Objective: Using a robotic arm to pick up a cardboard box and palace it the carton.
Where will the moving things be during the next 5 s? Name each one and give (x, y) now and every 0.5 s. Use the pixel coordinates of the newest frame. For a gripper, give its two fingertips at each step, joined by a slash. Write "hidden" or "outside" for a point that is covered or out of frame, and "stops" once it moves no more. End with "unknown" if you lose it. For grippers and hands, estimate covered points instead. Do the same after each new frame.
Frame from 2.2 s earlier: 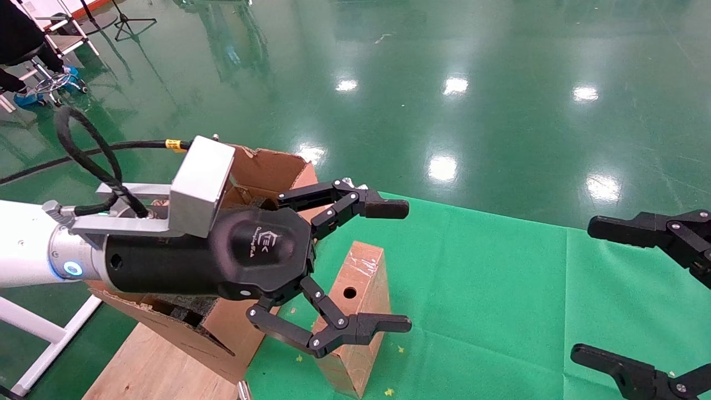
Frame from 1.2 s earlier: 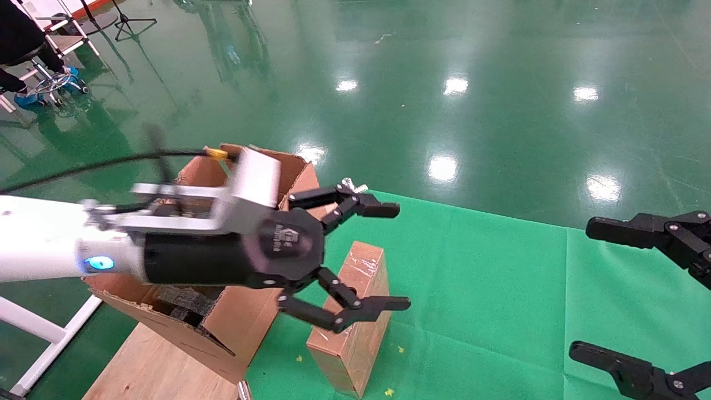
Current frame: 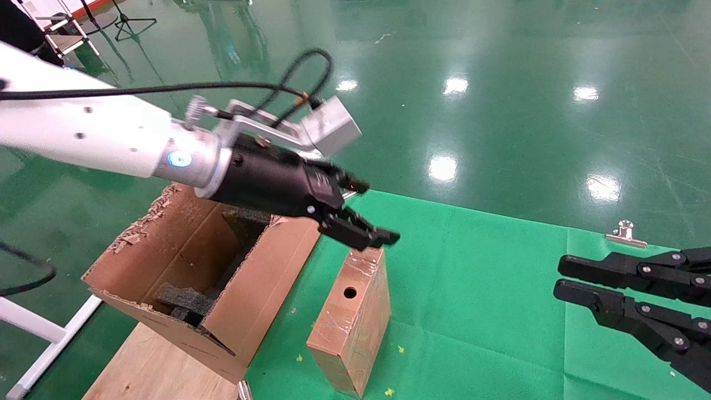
small brown cardboard box: (351, 319) (351, 319) (351, 319) (351, 319) (350, 319) (347, 319) (340, 264) (243, 211) (147, 157) (171, 226) (179, 237)
robot's left gripper: (396, 242)/(376, 198) (397, 263)/(368, 227) (386, 307)/(355, 272) (379, 318)/(349, 281) (378, 318)/(350, 283) (377, 314)/(356, 288) (350, 227)/(341, 218) (244, 94)/(236, 88) (163, 139)/(155, 133) (170, 195)/(162, 190) (179, 212)/(172, 208)
robot's right gripper: (666, 329)/(669, 298) (665, 316)/(666, 308) (665, 315)/(666, 309) (665, 315)/(666, 309) (665, 320)/(667, 304) (670, 343)/(675, 287) (689, 377)/(696, 269) (701, 393)/(707, 264) stops

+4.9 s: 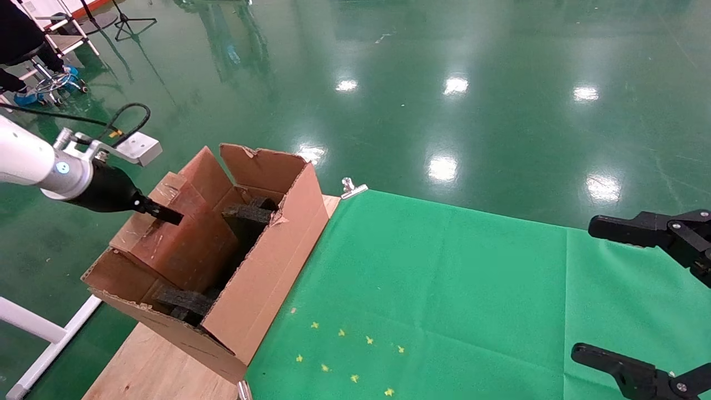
small brown cardboard box: (178, 236) (184, 241) (184, 241) (209, 268) (220, 278) (220, 278) (220, 278) (220, 278) (220, 278) hidden hidden
robot's left gripper: (177, 209)/(170, 205) (183, 219)/(176, 216) (184, 220)/(174, 215) (194, 208)/(174, 199) (206, 161)/(176, 151) (233, 163)/(204, 150) (300, 172)/(277, 153) (354, 190)/(335, 159) (391, 236)/(380, 178) (405, 325)/(406, 224) (405, 326)/(406, 224)

